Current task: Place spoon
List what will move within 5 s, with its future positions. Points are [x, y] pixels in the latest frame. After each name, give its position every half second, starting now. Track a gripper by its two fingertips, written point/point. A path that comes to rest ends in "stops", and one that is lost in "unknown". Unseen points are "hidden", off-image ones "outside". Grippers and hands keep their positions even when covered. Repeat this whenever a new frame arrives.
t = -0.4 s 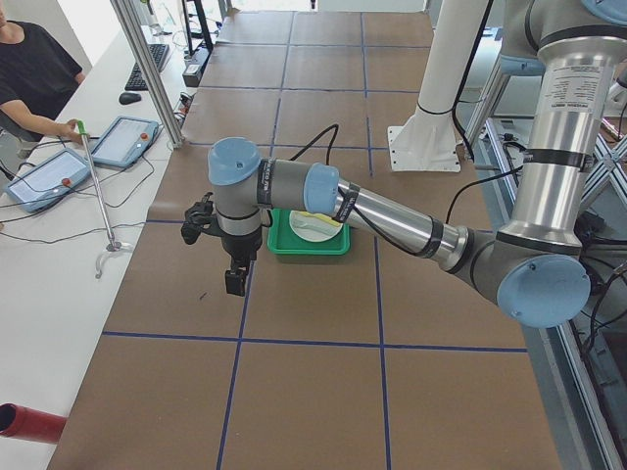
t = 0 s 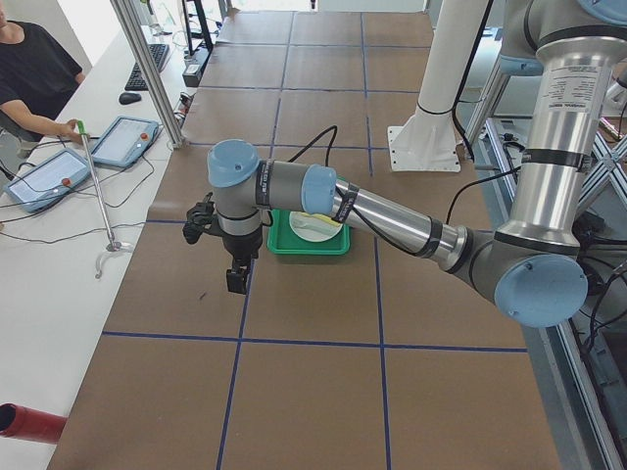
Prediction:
robot gripper: [235, 293]/[239, 286] [249, 262]/[253, 258] [262, 231]/[267, 229] [276, 204]/[281, 204] [290, 208]/[294, 210] [298, 214]/[303, 216] [306, 220]/[312, 222] [309, 219]/[314, 221] [311, 218]/[316, 220] [314, 217]/[318, 219] [314, 210]/[317, 210]

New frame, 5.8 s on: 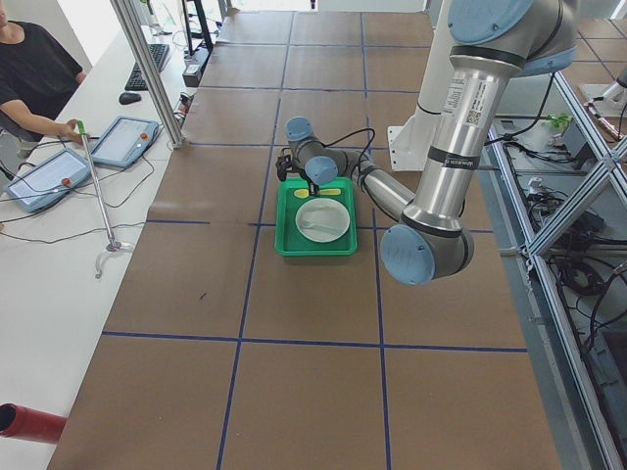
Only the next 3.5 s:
robot gripper: [313, 196]/[315, 192] [308, 196]/[309, 192] [301, 196]/[302, 192] [286, 197]/[287, 192] [263, 222]/[265, 217] [231, 271]/[235, 265] [208, 313]/[213, 306] [221, 327]/[225, 320]

